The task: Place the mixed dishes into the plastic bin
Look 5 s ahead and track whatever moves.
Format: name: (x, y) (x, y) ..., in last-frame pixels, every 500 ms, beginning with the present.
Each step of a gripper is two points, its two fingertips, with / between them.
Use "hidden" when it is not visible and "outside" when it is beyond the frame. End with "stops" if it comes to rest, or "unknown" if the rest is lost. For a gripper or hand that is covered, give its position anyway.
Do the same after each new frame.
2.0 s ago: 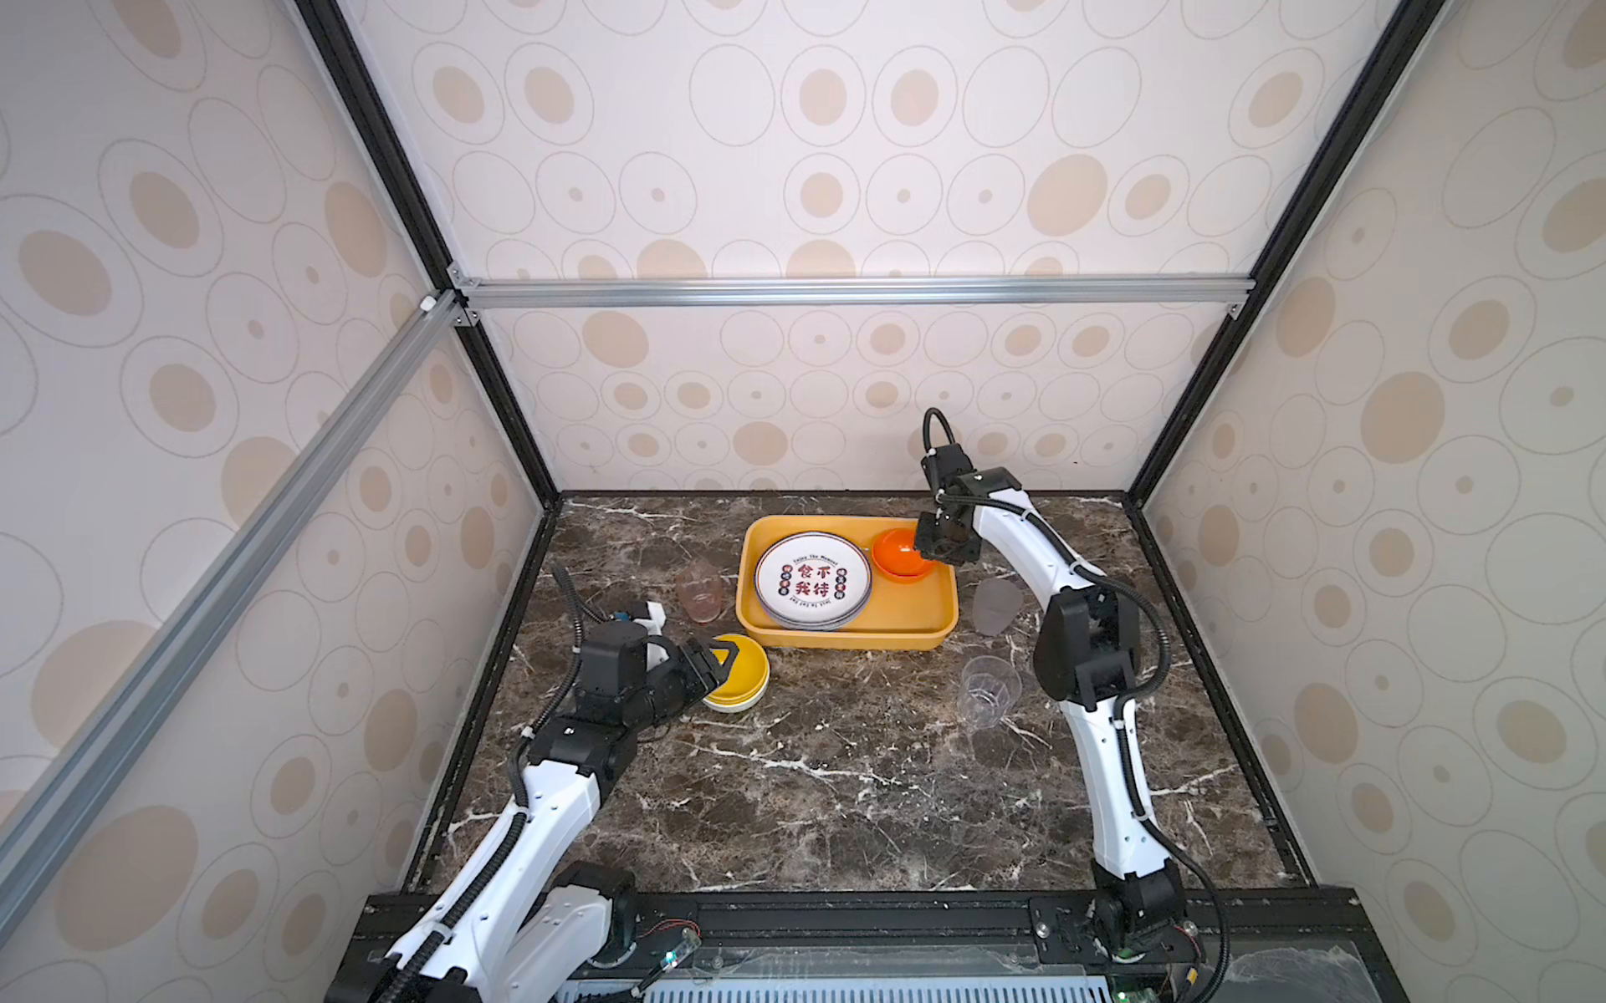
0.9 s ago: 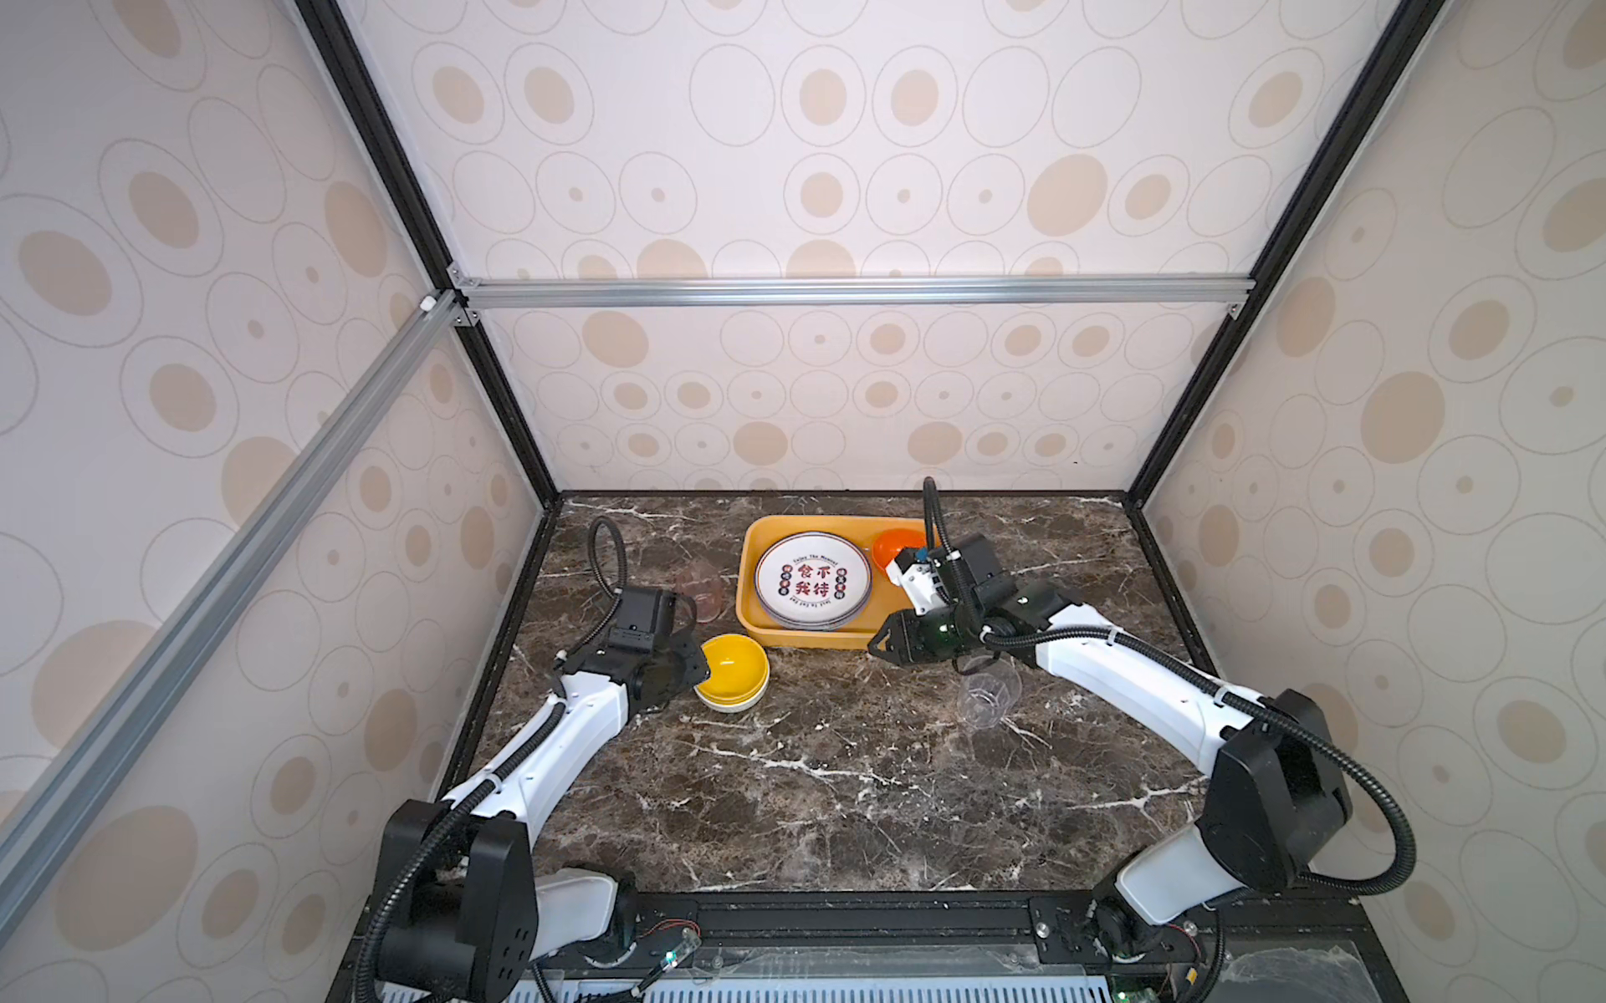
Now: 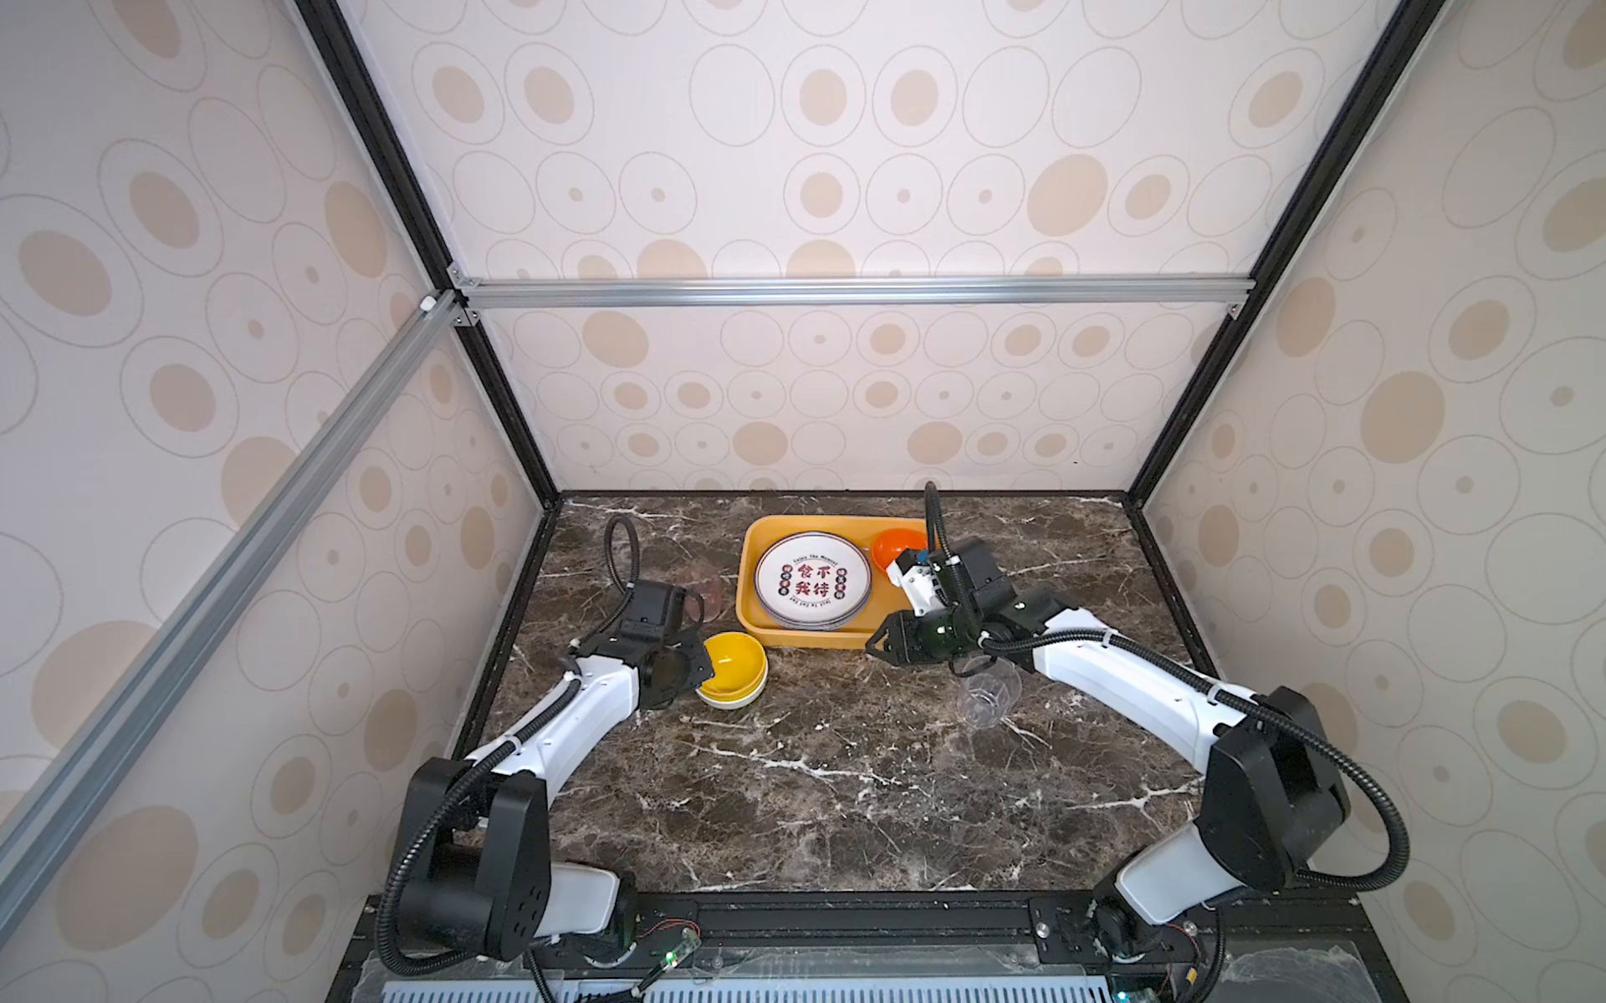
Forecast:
yellow bowl: (730, 667) (728, 661) (734, 650) (751, 644) (764, 643) (769, 642) (770, 637) (810, 606) (865, 569) (900, 543) (907, 535)
robot's left gripper: (691, 672)/(694, 671) (691, 667)/(693, 666) (692, 648)/(694, 647) (710, 646)/(712, 645) (727, 647)/(729, 647) (730, 647)/(732, 646) (726, 626)/(737, 623) (714, 623)/(742, 612) (736, 617)/(763, 604) (750, 625)/(775, 612) (748, 635)/(773, 622)
robot's right gripper: (864, 646)/(880, 645) (864, 649)/(879, 649) (856, 641)/(878, 643) (802, 606)/(829, 608) (779, 619)/(804, 621) (781, 626)/(791, 627) (791, 629)/(795, 629) (822, 610)/(825, 610) (891, 567)/(893, 567) (933, 533)/(936, 534) (935, 531)/(938, 532)

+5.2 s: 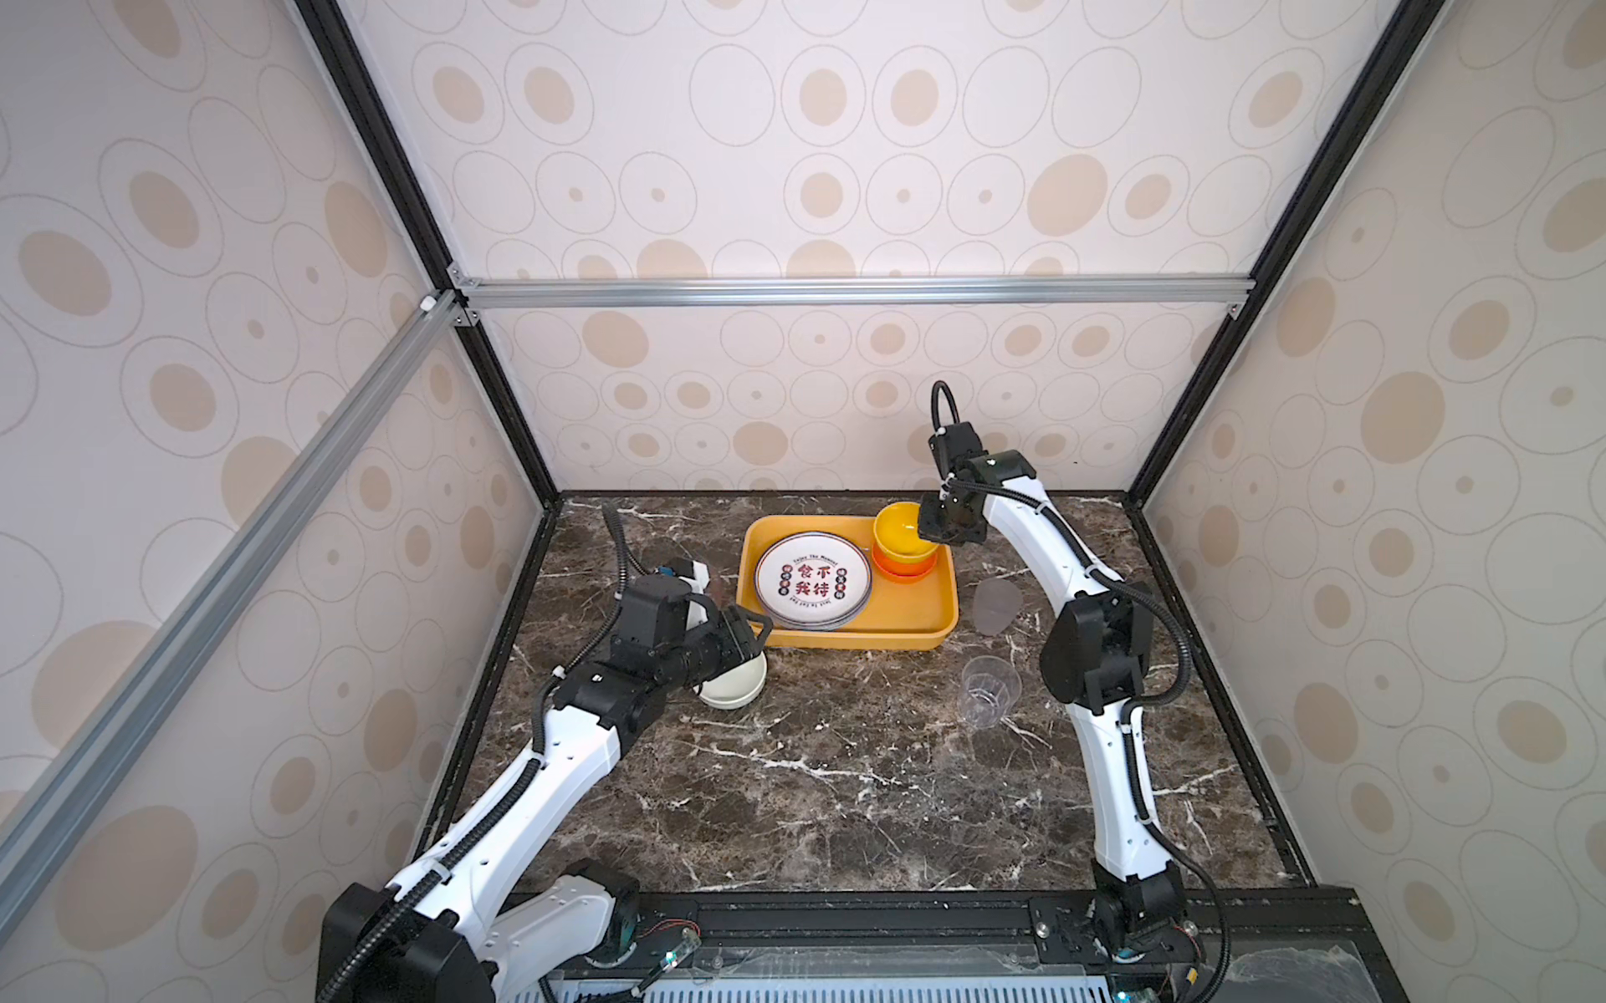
white bowl: (728, 675) (728, 675) (728, 675) (728, 675) (728, 675) (728, 675) (728, 675) (728, 683) (738, 681) (758, 664) (806, 656)
robot's left gripper: (747, 638)/(772, 624) (746, 643)/(772, 629) (746, 647)/(770, 633) (744, 646)/(769, 632) (706, 661)/(737, 644) (679, 678)/(710, 661) (684, 692)/(708, 681) (697, 691)/(699, 690) (689, 701)/(692, 700) (723, 675)/(726, 674) (777, 661)/(780, 660)
robot's right gripper: (935, 531)/(937, 532) (933, 538)/(936, 538) (931, 541)/(933, 542) (928, 539)/(938, 542) (940, 534)/(956, 537) (892, 616)/(913, 616) (861, 662)/(880, 660) (862, 661)/(880, 659) (859, 652)/(880, 651) (861, 632)/(886, 633) (857, 624)/(885, 627)

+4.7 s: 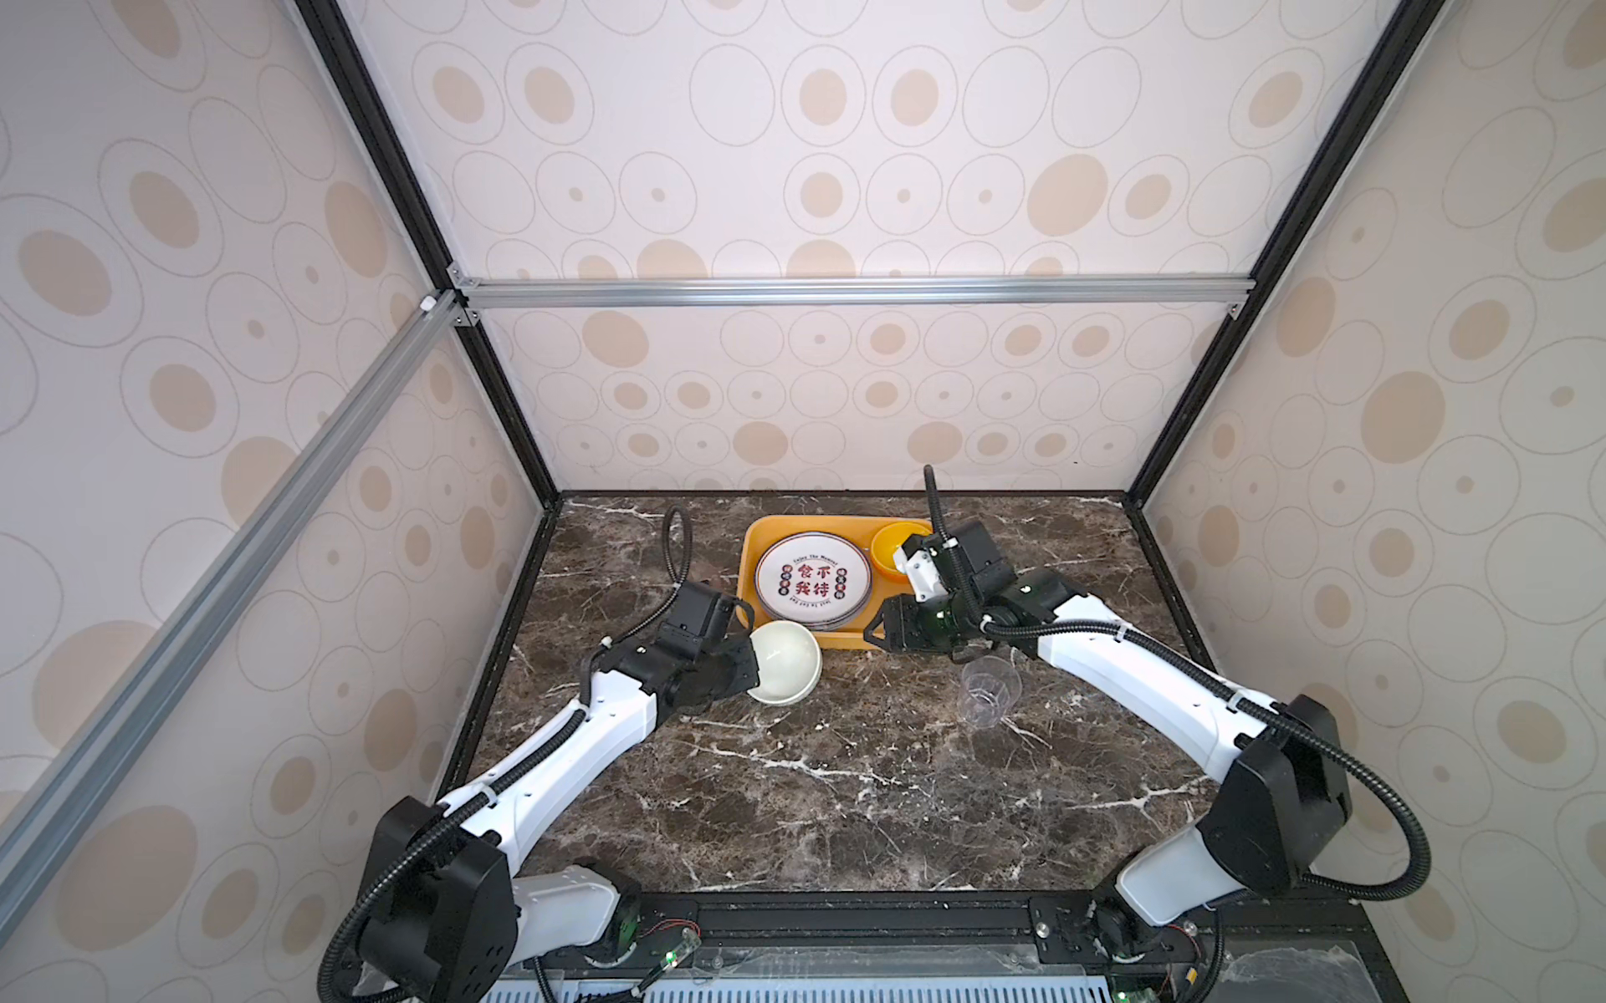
white bowl: (780, 662) (823, 652) (831, 644) (860, 606) (890, 567) (906, 541) stops
robot's left gripper: (746, 671)/(749, 670) (787, 658)/(790, 657) (794, 649)/(797, 648) (796, 632)/(812, 628) (782, 623)/(802, 618) (766, 639)/(786, 632) (760, 645)/(780, 639) stops
robot's right gripper: (862, 633)/(888, 635) (851, 626)/(879, 629) (844, 634)/(858, 635) (864, 634)/(870, 635) (911, 582)/(915, 583) (933, 539)/(937, 540) stops

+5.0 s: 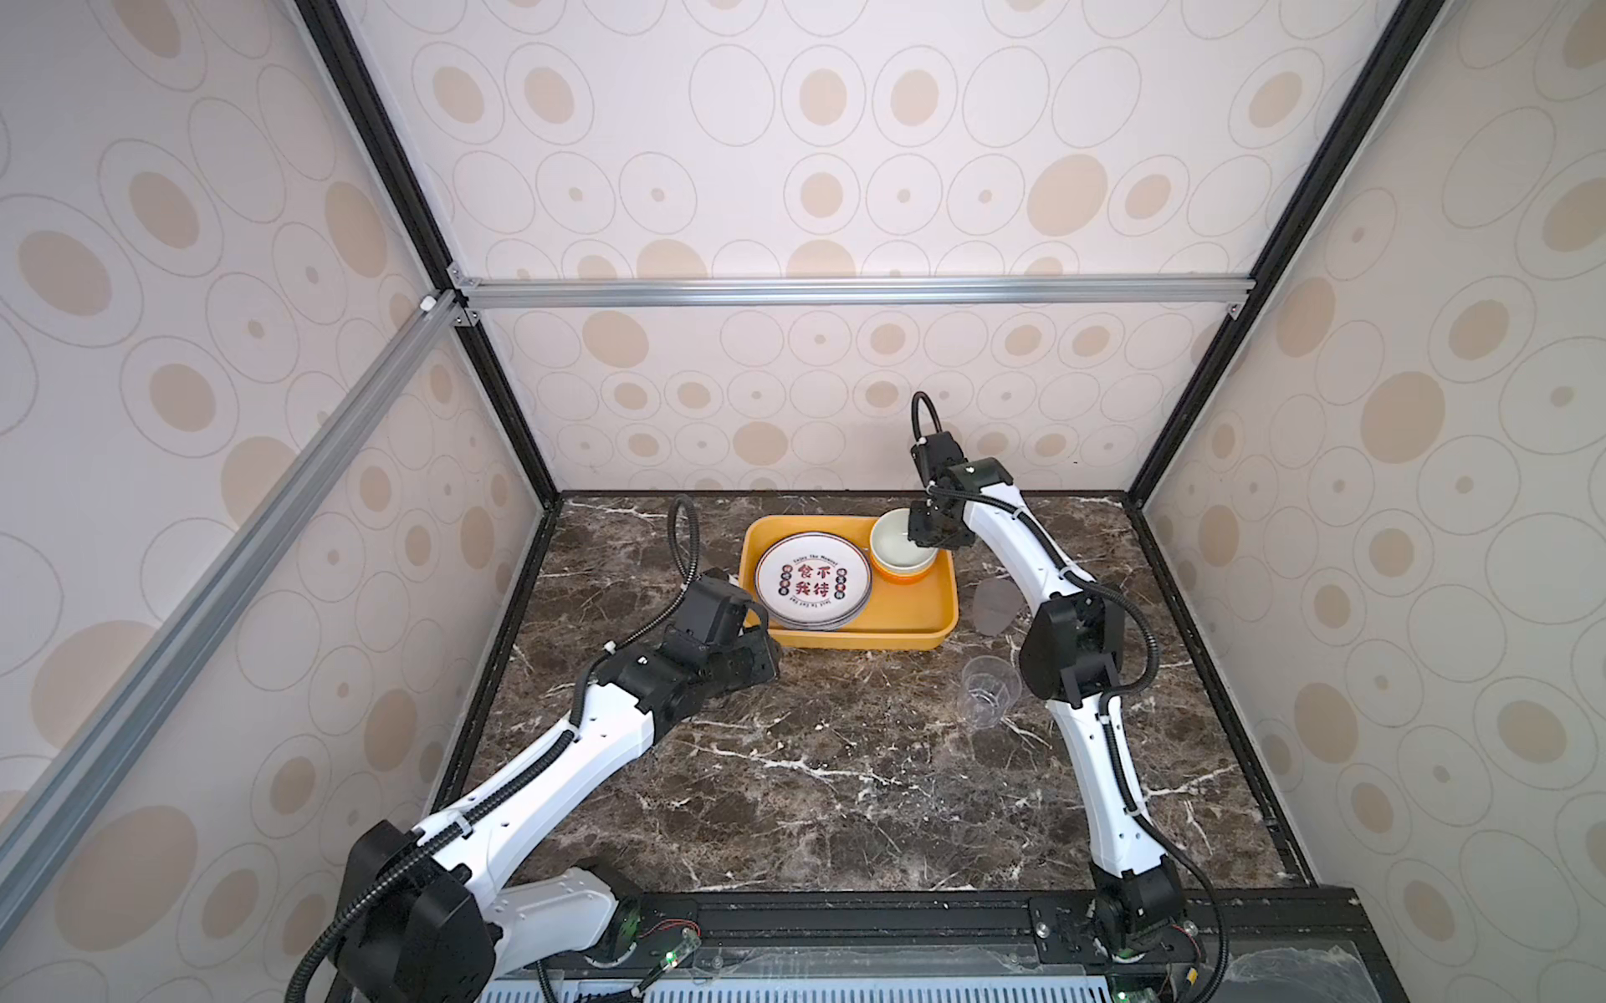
clear plastic cup: (986, 692) (986, 692) (986, 692) (986, 692) (986, 692) (986, 692) (986, 692) (986, 692) (985, 667) (973, 613) (950, 585)
robot's left gripper: (759, 655)/(778, 649) (760, 658)/(779, 651) (763, 654)/(790, 646) (798, 639)/(827, 632) (835, 655)/(864, 653) (844, 661)/(872, 660) (842, 660)/(871, 659) (842, 659)/(870, 658) (835, 660)/(866, 658) (809, 656)/(843, 651) (782, 649)/(815, 641)
robot's right gripper: (924, 534)/(937, 536) (926, 531)/(945, 533) (949, 524)/(973, 528) (976, 587)/(1008, 593) (1009, 667)/(1040, 678) (1001, 688)/(1026, 699) (1004, 695)/(1016, 701) (1014, 700)/(1016, 701) (1016, 668)/(1018, 669) (1005, 614)/(1006, 614) (975, 585)/(977, 585)

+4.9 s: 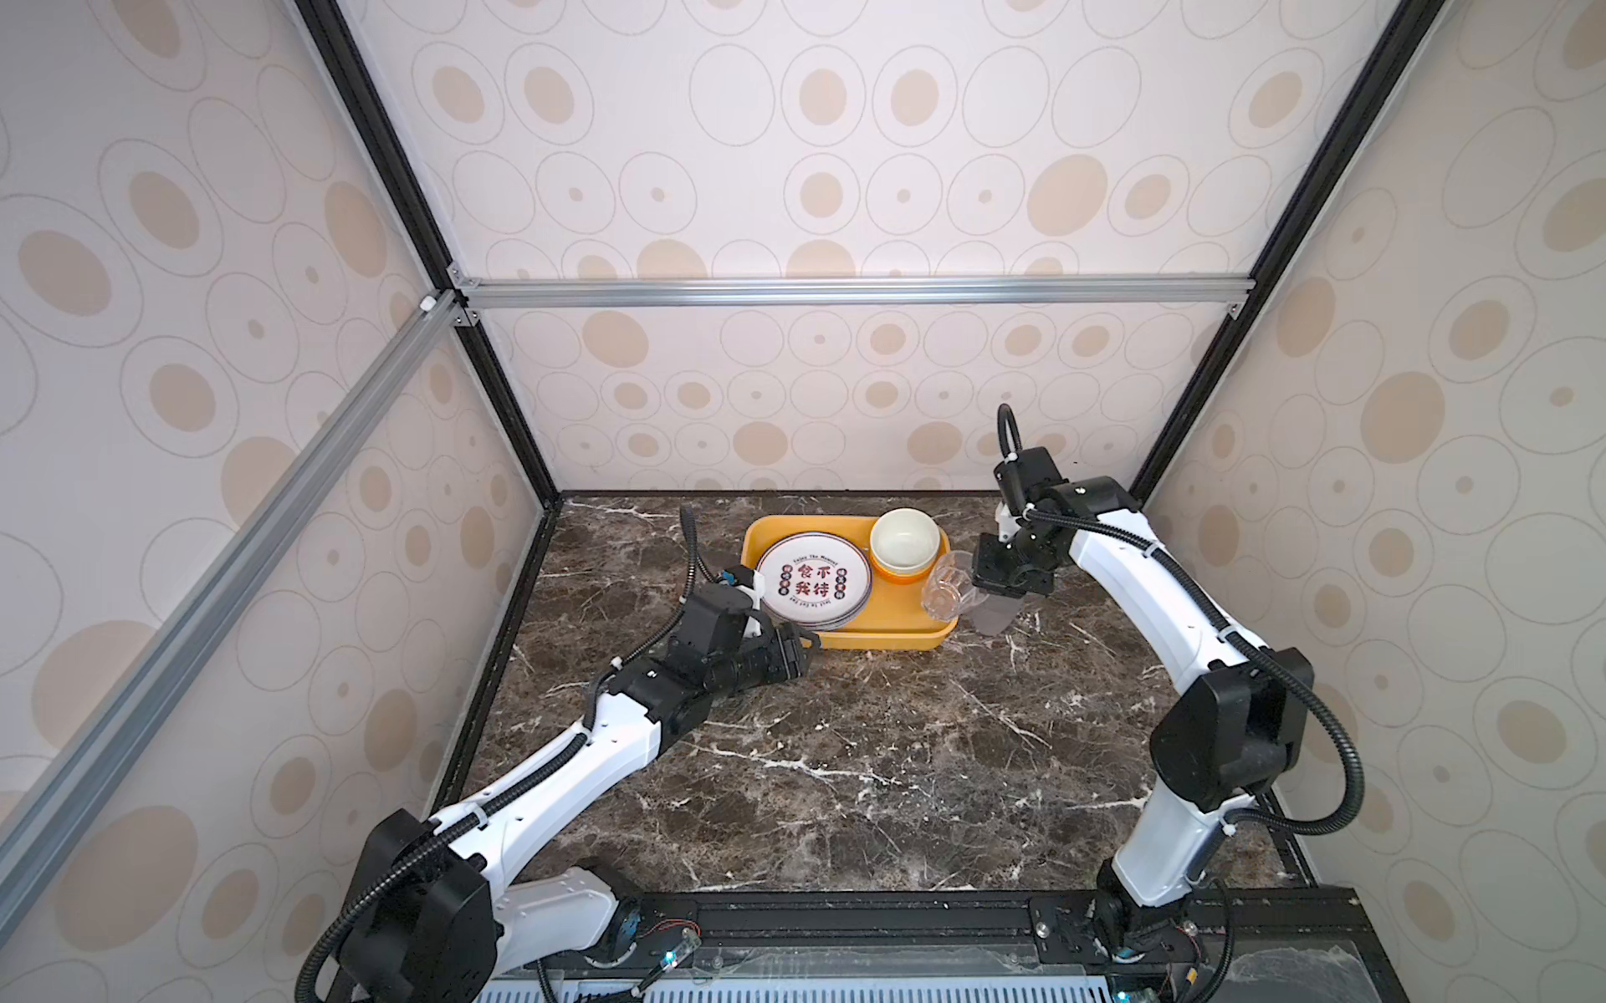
clear plastic cup: (951, 584) (939, 588) (928, 593) (916, 597) stops
robot's left gripper: (785, 649)/(818, 641) (776, 650)/(809, 640) (773, 651)/(805, 641) (771, 651)/(803, 641) (768, 654)/(799, 644) (765, 657)/(796, 647) (762, 658)/(794, 647) (758, 660)/(793, 647) (804, 656)/(839, 648) (836, 642)/(873, 640) (838, 640)/(875, 639)
robot's right gripper: (981, 586)/(983, 586) (955, 581)/(956, 581) (944, 589)/(946, 589) (938, 593)/(939, 593) (932, 597)/(933, 597) (926, 594)/(933, 595) (926, 589)/(940, 591) (942, 585)/(963, 587) (984, 604)/(1011, 610) (1013, 595)/(1039, 607) (1007, 603)/(1030, 615)

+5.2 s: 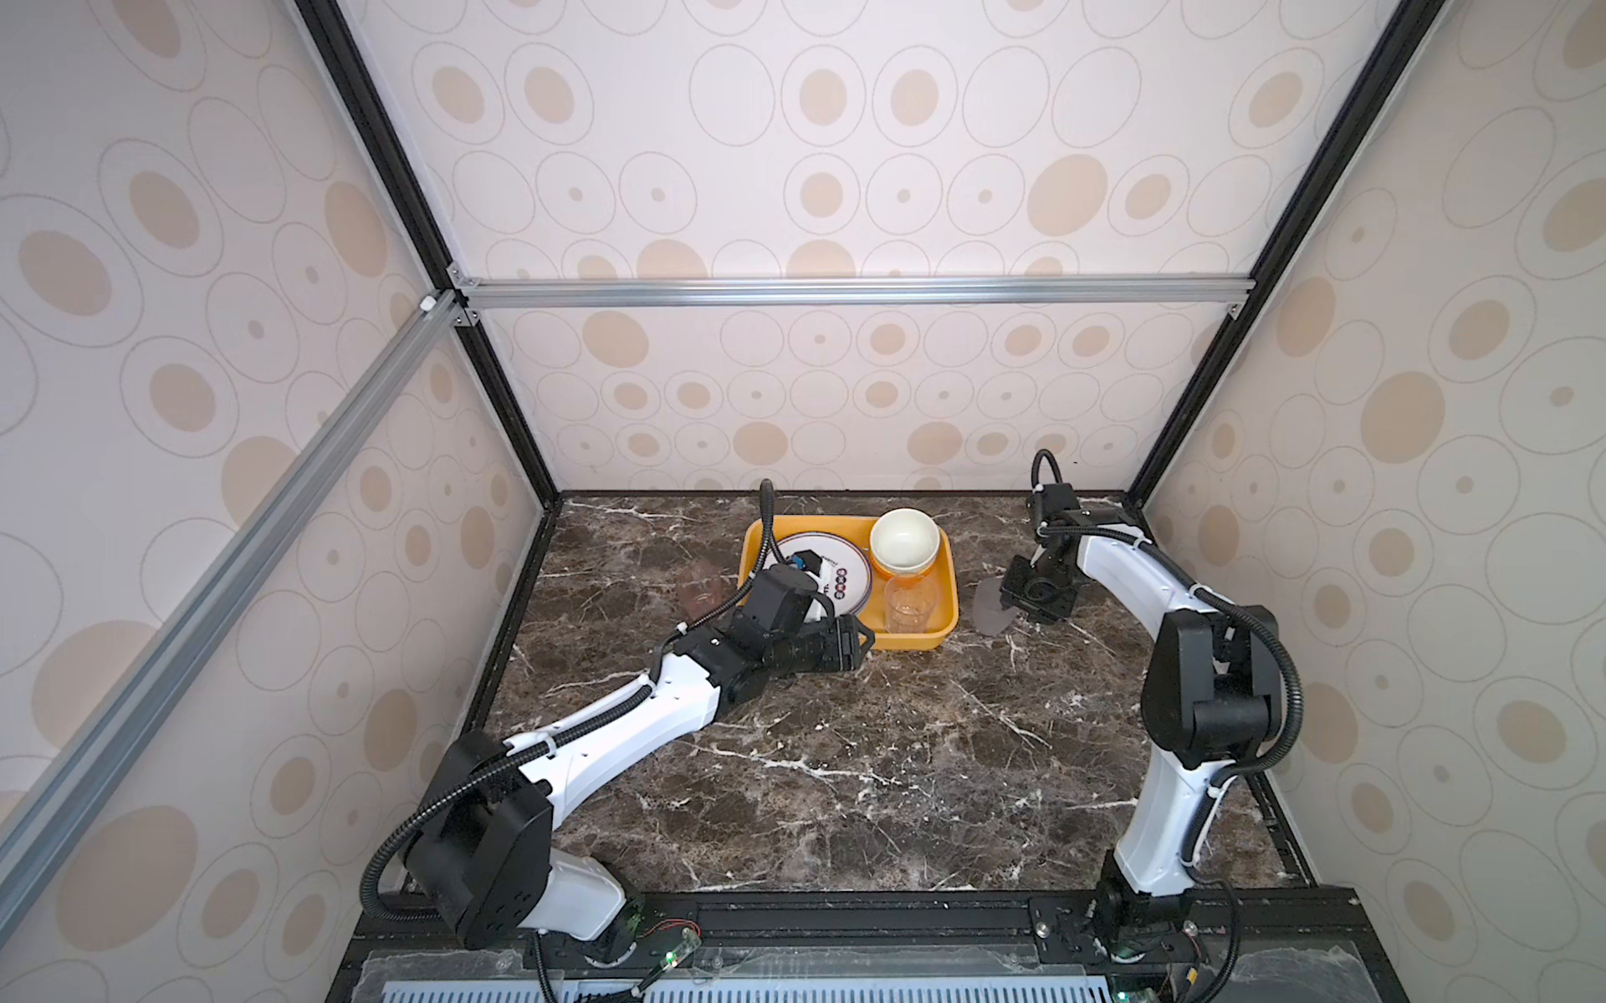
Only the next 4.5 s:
frosted gray cup: (994, 607) (993, 607) (993, 604) (988, 592) (966, 574) (945, 580) (924, 587) (913, 594) stops
robot's left gripper: (837, 641)/(874, 640) (833, 648)/(869, 647) (828, 650)/(864, 649) (814, 652)/(851, 649) (792, 646)/(828, 640) (776, 647)/(812, 639) (773, 648)/(808, 639) stops
robot's right gripper: (1006, 603)/(1027, 614) (1008, 609)/(1016, 613) (1016, 613)/(1018, 614) (1013, 599)/(1016, 600) (986, 577)/(989, 577) (950, 571)/(952, 572) (940, 577)/(942, 577) (934, 586)/(936, 587) (925, 590)/(928, 590) (921, 590)/(931, 590)

